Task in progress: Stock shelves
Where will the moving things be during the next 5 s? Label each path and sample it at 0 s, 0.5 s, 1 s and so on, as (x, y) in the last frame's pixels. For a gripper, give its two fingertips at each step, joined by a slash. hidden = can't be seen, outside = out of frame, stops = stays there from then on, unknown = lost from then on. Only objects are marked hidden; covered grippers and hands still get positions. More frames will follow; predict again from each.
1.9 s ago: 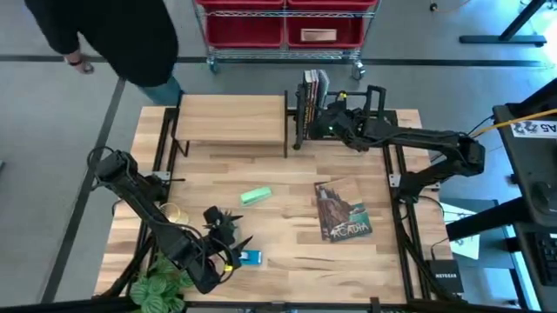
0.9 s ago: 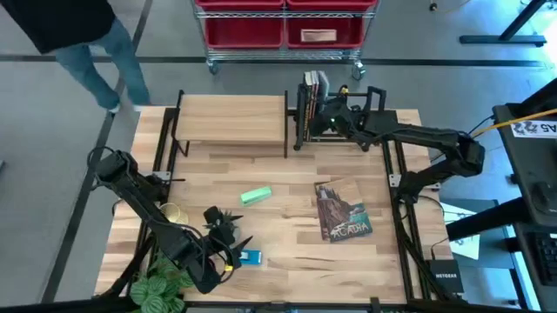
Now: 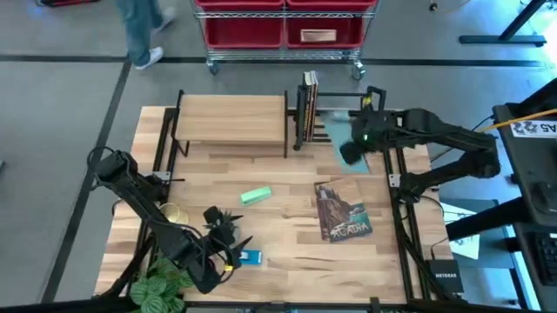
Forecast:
Acadia book: (343, 210) (343, 210) (343, 210) (343, 210) (343, 210) (343, 210) (335, 211) (322, 214) stops
Yellowstone book: (346, 142) (351, 166) (356, 191) (354, 200) (348, 196) (352, 207) (337, 212) (321, 215) stops
left gripper: (253, 236)/(244, 217) (250, 238)/(240, 219) (246, 240)/(236, 221) (244, 241)/(233, 223) (245, 239)/(234, 221) (246, 238)/(235, 220) (246, 238)/(236, 220) (246, 238)/(236, 220) (256, 237)/(247, 217) (279, 229)/(273, 211) (294, 226)/(290, 208)
right gripper: (346, 130)/(350, 127) (347, 154)/(352, 152) (349, 179)/(354, 176) (346, 192)/(351, 189) (338, 197)/(343, 193) (337, 204)/(342, 200) (324, 205)/(329, 201) (310, 210)/(314, 206) (309, 211)/(315, 205) (317, 200)/(324, 193) (320, 196)/(328, 188)

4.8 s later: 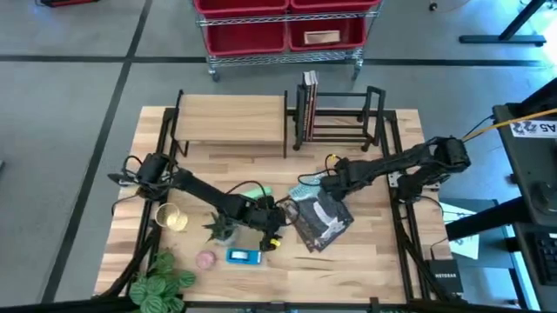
left gripper: (293, 223)/(288, 207) (294, 226)/(292, 208) (296, 219)/(294, 203) (294, 225)/(293, 208) (297, 227)/(294, 210) (297, 227)/(294, 210) (286, 226)/(283, 209) (274, 230)/(268, 211) (271, 235)/(265, 215) stops
right gripper: (321, 193)/(329, 185) (320, 199)/(328, 191) (324, 203)/(329, 194) (333, 217)/(335, 202) (334, 223)/(335, 207) (333, 223)/(334, 208) (322, 217)/(328, 203) (311, 176)/(320, 164) (312, 128)/(322, 119) (311, 124)/(321, 117) (310, 120)/(320, 115)

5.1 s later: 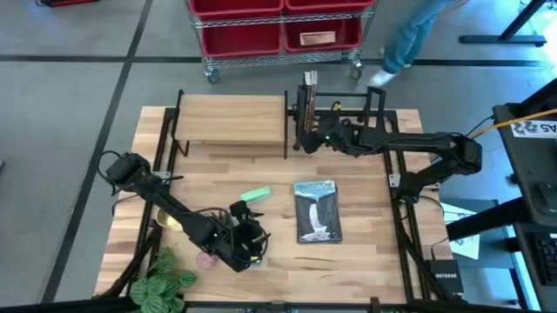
second Acadia book: (314, 106) (314, 106) (314, 106) (317, 106) (319, 105) (322, 112) (325, 149) (328, 185) (328, 213) (312, 211) (311, 206)
wire cart with red bins: (283, 30) (275, 32) (265, 35) (250, 34) (236, 32) (219, 31) (189, 30) (159, 28) (129, 27) (100, 25) (69, 24)
left gripper: (271, 234)/(265, 215) (271, 234)/(265, 215) (271, 234)/(265, 215) (271, 234)/(265, 215) (271, 234)/(265, 215) (272, 234)/(266, 215) (277, 232)/(270, 214) (282, 231)/(275, 214) (286, 230)/(279, 214) stops
right gripper: (310, 119)/(320, 115) (311, 118)/(320, 114) (312, 117)/(319, 114) (314, 117)/(320, 114) (316, 116)/(322, 113) (318, 122)/(323, 120) (320, 156)/(326, 153) (323, 190)/(328, 186) (321, 216)/(326, 212) (304, 215)/(309, 210) (300, 214)/(305, 209)

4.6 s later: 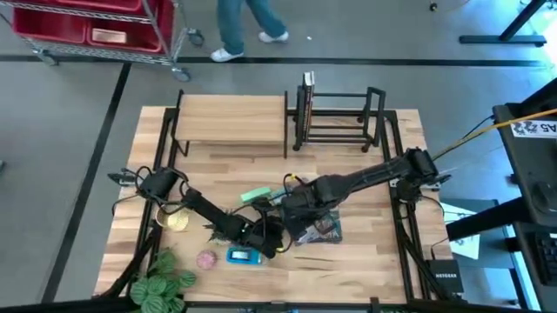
Yellowstone book: (307, 213) (307, 213) (309, 213) (310, 212) (314, 210) (316, 209) (317, 209) (317, 210) (318, 210) (318, 213) (319, 217)
second Acadia book: (309, 210) (312, 205) (315, 207) (317, 208) (318, 210) (319, 211) (319, 212) (319, 214) (319, 214) (320, 216) (321, 219)
wire cart with red bins: (94, 25) (64, 24) (44, 23) (26, 21) (14, 19) (8, 19) (3, 23) (1, 21) hidden hidden hidden
left gripper: (287, 229)/(280, 214) (287, 228)/(281, 213) (290, 221)/(287, 206) (294, 217)/(291, 201) (297, 214)/(294, 198) (299, 210)/(296, 194) (300, 206)/(298, 191) (299, 214)/(298, 199) (305, 202)/(307, 190) (311, 192)/(313, 182) (311, 195)/(313, 184)
right gripper: (301, 215)/(305, 210) (301, 215)/(305, 210) (308, 223)/(312, 217) (314, 227)/(317, 219) (315, 227)/(317, 220) (319, 226)/(322, 219) (322, 226)/(324, 220) (326, 234)/(328, 228) (331, 243)/(335, 239) stops

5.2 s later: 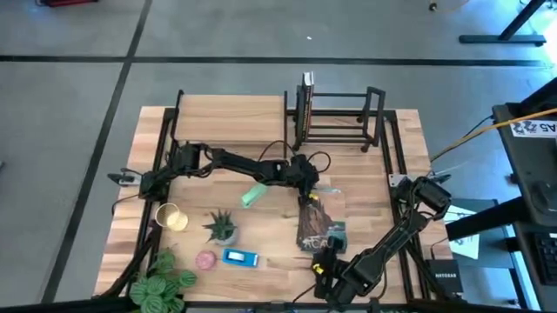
left gripper: (311, 196)/(313, 185) (300, 203)/(303, 190) (296, 211)/(297, 196) (298, 210)/(300, 196) (298, 213)/(300, 199) (298, 217)/(300, 202) (296, 227)/(299, 213) (296, 232)/(298, 217) (295, 235)/(298, 220) (297, 228)/(299, 213) (298, 221)/(300, 207)
right gripper: (330, 241)/(335, 240) (334, 245)/(338, 242) (331, 231)/(334, 226) (320, 229)/(323, 223) (321, 228)/(325, 222) (323, 227)/(326, 222) (329, 233)/(332, 228) (329, 233)/(333, 228) (329, 231)/(332, 226) (329, 226)/(333, 221) (330, 221)/(333, 216)

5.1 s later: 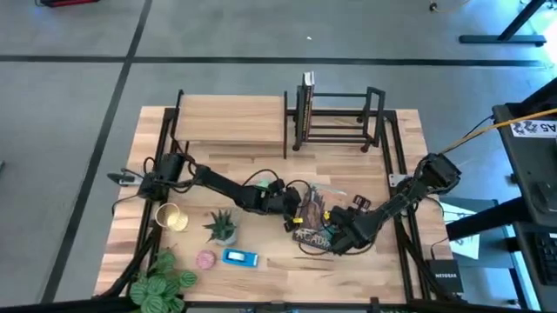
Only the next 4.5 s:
brown-spined book: (310, 106) (310, 106) (310, 106) (310, 106) (310, 106) (312, 104) (318, 120) (344, 179) (355, 216) (343, 219)
left gripper: (298, 220)/(300, 205) (295, 226)/(297, 210) (274, 232)/(274, 217) (247, 224)/(244, 221) (245, 225)/(242, 222) (245, 224)/(243, 222) (246, 223)/(244, 221) (252, 223)/(249, 220) (261, 222)/(258, 219) (276, 222)/(273, 219)
right gripper: (330, 220)/(333, 215) (331, 222)/(335, 217) (324, 201)/(330, 195) (309, 141)/(318, 132) (308, 111)/(317, 106) (310, 110)/(315, 107) (318, 126)/(323, 123) (339, 177)/(344, 174) (347, 210)/(351, 206) (336, 214)/(340, 211)

